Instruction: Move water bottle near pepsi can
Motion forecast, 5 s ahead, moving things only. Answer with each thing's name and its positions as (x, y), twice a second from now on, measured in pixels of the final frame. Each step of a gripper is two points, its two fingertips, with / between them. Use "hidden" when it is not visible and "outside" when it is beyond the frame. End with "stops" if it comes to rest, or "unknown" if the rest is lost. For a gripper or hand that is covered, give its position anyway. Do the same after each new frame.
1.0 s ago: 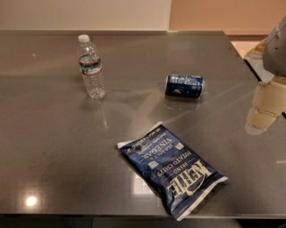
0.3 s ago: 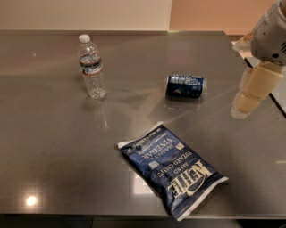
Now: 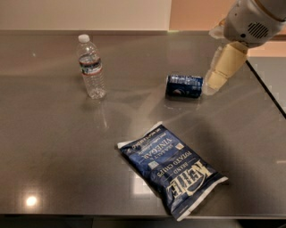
clear plastic water bottle: (92, 68) (92, 68) (92, 68) (92, 68) (92, 68) (92, 68) (92, 68) (92, 68) (92, 68) (96, 67) (109, 63)
robot gripper: (207, 91)/(211, 33) (180, 82)/(188, 31) (150, 75)/(164, 34) (124, 70)/(142, 39) (108, 71)/(124, 42) (90, 72)/(106, 46) (77, 73)/(93, 46) (72, 70)/(87, 48) (74, 63)/(81, 52) (80, 59)/(85, 51) (93, 53)/(99, 45)

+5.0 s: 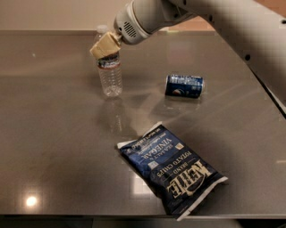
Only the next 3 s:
clear plastic water bottle: (109, 63) (126, 65) (144, 66) (150, 66) (155, 66) (157, 65) (158, 64)
robot gripper: (93, 53)/(99, 45) (112, 55)/(118, 46) (132, 56)/(136, 47) (138, 56)/(142, 47) (143, 56)/(148, 47) stops

